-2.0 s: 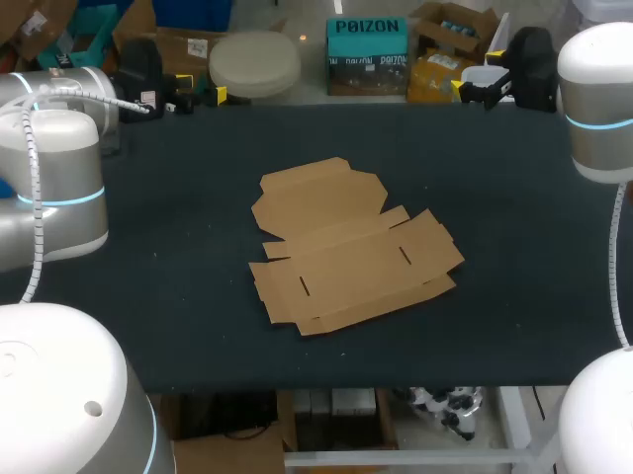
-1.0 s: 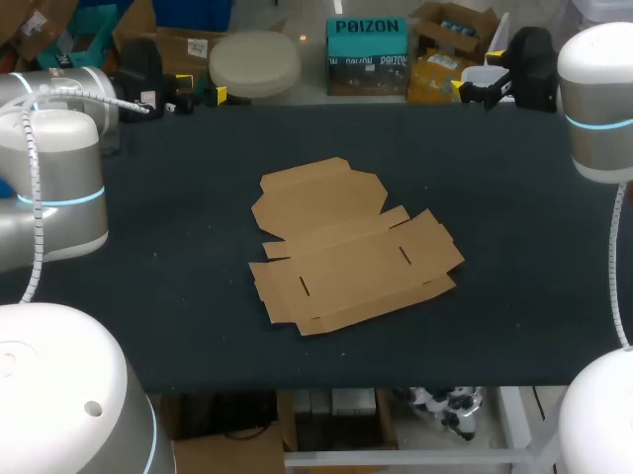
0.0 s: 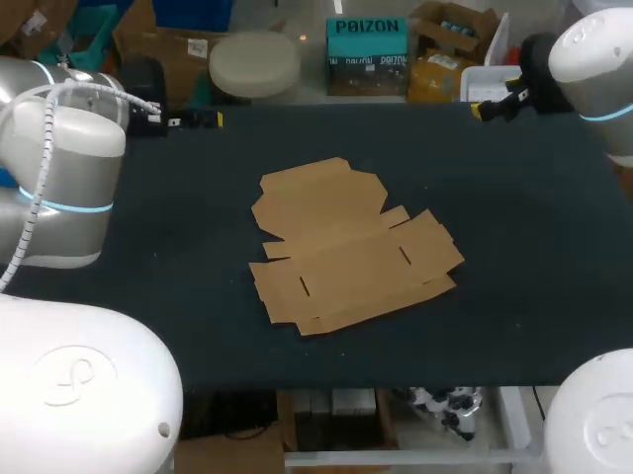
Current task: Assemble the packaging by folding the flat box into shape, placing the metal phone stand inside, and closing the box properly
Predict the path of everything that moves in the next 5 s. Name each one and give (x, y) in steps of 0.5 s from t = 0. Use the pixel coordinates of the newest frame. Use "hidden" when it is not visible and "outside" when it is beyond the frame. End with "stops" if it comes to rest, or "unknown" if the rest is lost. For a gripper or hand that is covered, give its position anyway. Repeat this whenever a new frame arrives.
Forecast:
robot's left gripper: (194, 120) (196, 118) (202, 138) (203, 181) (202, 181) (214, 196) (218, 207) stops
robot's right gripper: (498, 97) (499, 93) (502, 109) (508, 142) (511, 144) (495, 165) (477, 191) (462, 211) (444, 219) (437, 227) (441, 231)

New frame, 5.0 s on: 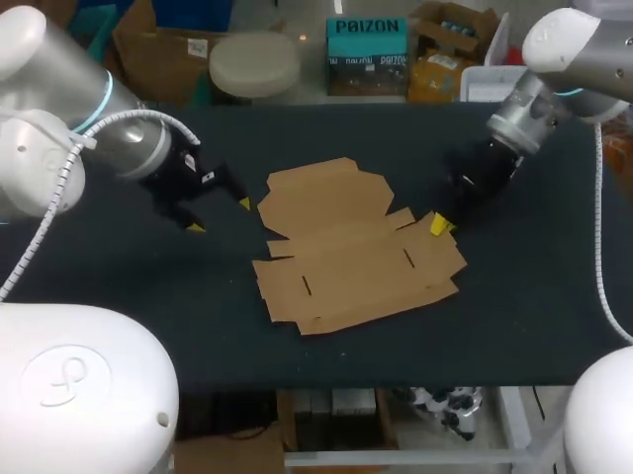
robot's left gripper: (219, 212) (219, 204) (217, 204) (216, 205) (218, 204) (220, 201) (220, 199) (220, 199) (222, 211) (228, 221) (232, 216)
robot's right gripper: (441, 231) (442, 239) (441, 244) (445, 246) (458, 223) (487, 193) (497, 188) (497, 190) (488, 195) (486, 215) (486, 214)

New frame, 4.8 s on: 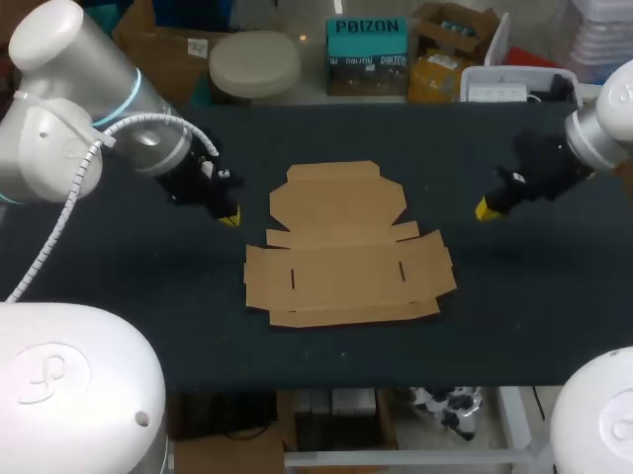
robot's left gripper: (231, 216) (232, 216) (232, 213) (240, 223) (248, 228) (250, 229) (251, 230) (253, 231) (252, 232) (259, 234) (264, 236)
robot's right gripper: (486, 214) (486, 214) (476, 218) (459, 219) (445, 220) (439, 223) (429, 225) (428, 225) (423, 226) stops

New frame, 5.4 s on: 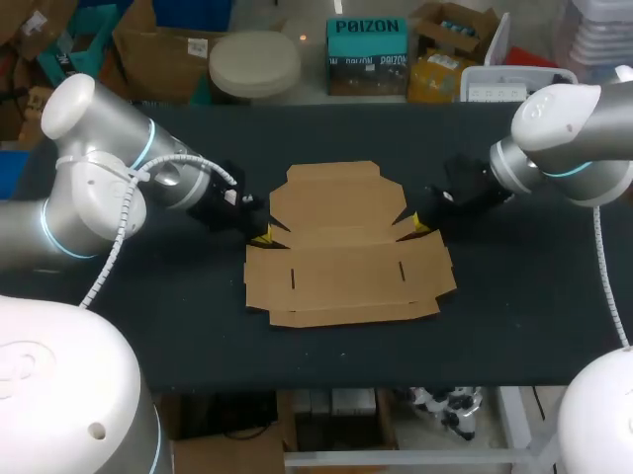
robot's left gripper: (265, 235) (267, 234) (272, 231) (283, 232) (289, 232) (293, 231) (295, 232) (298, 234) (298, 237) (294, 230) (276, 221)
robot's right gripper: (417, 227) (412, 225) (407, 224) (403, 225) (401, 226) (399, 228) (394, 229) (390, 232) (388, 234) (395, 227) (420, 226)

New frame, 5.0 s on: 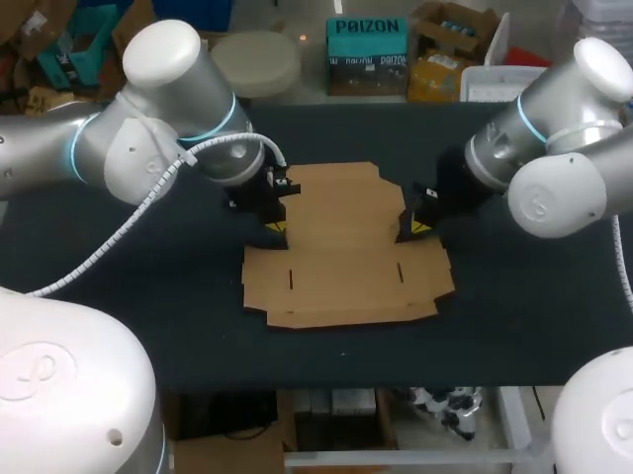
robot's left gripper: (276, 221) (265, 218) (259, 230) (253, 266) (237, 310) (230, 327) (231, 328) (238, 328) (243, 326) (251, 329) (254, 331)
robot's right gripper: (420, 226) (437, 219) (459, 219) (483, 248) (495, 285) (495, 300) (489, 303) (477, 303) (467, 305) (459, 307) (449, 311)

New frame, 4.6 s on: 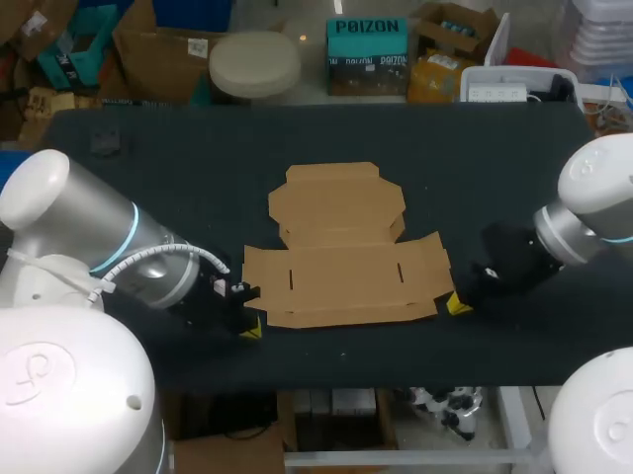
robot's left gripper: (252, 329) (254, 332) (257, 333) (257, 331) (260, 329) (265, 326) (266, 322) stops
robot's right gripper: (457, 308) (448, 312) (440, 312) (439, 312) (439, 311) (437, 308) (434, 305) stops

